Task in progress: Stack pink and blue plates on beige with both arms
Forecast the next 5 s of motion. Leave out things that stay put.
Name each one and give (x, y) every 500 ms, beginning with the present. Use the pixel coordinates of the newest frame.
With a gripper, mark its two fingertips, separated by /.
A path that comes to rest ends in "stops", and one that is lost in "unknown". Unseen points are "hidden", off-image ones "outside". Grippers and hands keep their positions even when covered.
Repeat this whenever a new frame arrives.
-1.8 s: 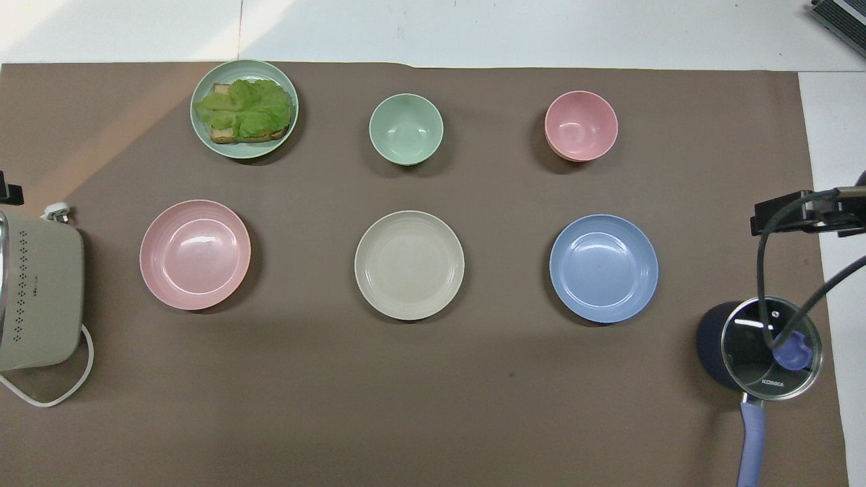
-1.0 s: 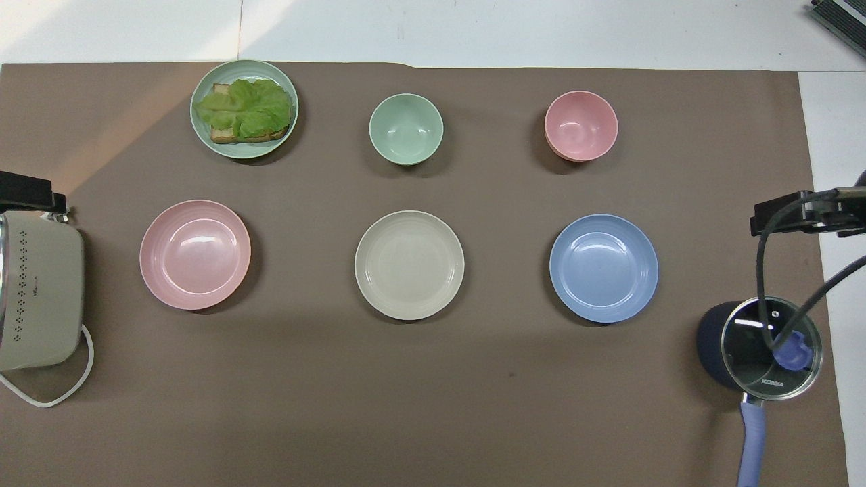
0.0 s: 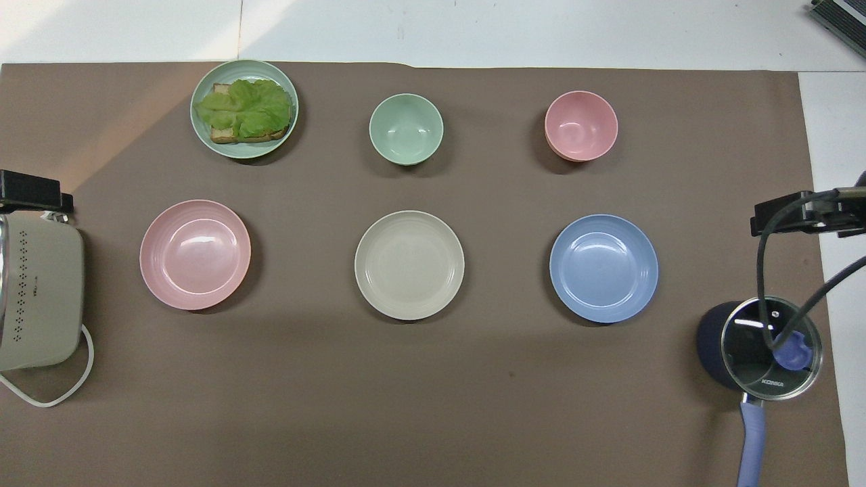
pink plate: (195, 254) (195, 254) (195, 254) (195, 254) (195, 254) (195, 254) (197, 256) (233, 254) (303, 242) (367, 251) (401, 264)
left gripper: (72, 198)/(72, 210) (68, 198)/(68, 210) (85, 218)/(85, 229) (100, 235)/(100, 246) (152, 242)/(154, 258) (160, 251)/(162, 269) (164, 258)/(166, 278) (183, 248)/(182, 275) (254, 236)/(251, 266) (326, 245)/(318, 271) (362, 256)/(356, 275)

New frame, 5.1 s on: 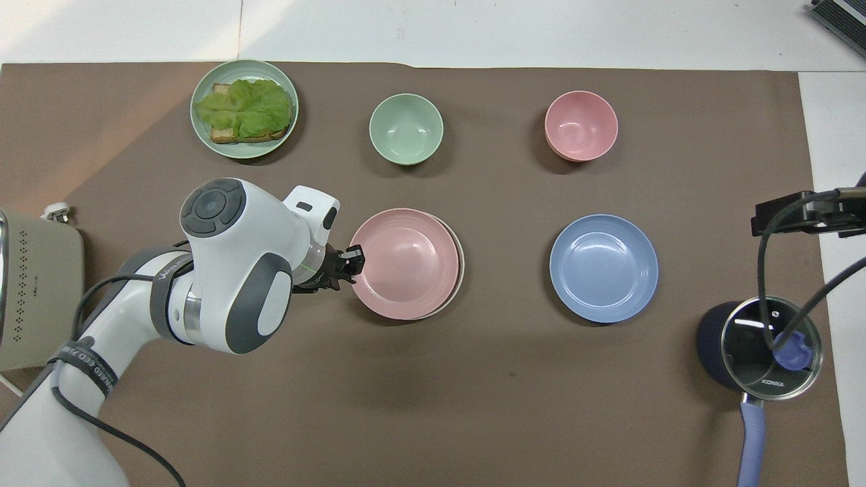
blue plate: (604, 268) (604, 268) (604, 268) (604, 268) (604, 268) (604, 268) (603, 267) (584, 243) (520, 236) (441, 255) (414, 263)
left gripper: (363, 256)/(357, 275) (241, 209)/(239, 226) (167, 200)/(167, 218) (120, 198)/(121, 211) stops
right gripper: (752, 218)/(752, 231) (753, 217)/(753, 230) (725, 219)/(725, 234) (677, 234)/(678, 247) (652, 248)/(653, 260) (641, 258)/(641, 269) (647, 258)/(647, 270) (638, 232)/(638, 246) (570, 226)/(570, 241) (479, 248)/(479, 259) (448, 257)/(448, 267)

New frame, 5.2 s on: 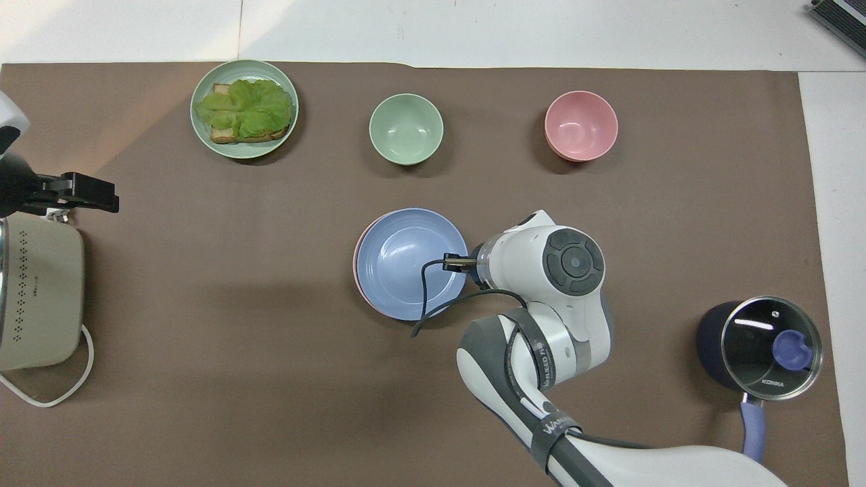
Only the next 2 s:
right gripper: (445, 258)/(445, 268) (479, 229)/(479, 241) (636, 216)/(636, 229) (732, 218)/(732, 232) (758, 215)/(758, 229)

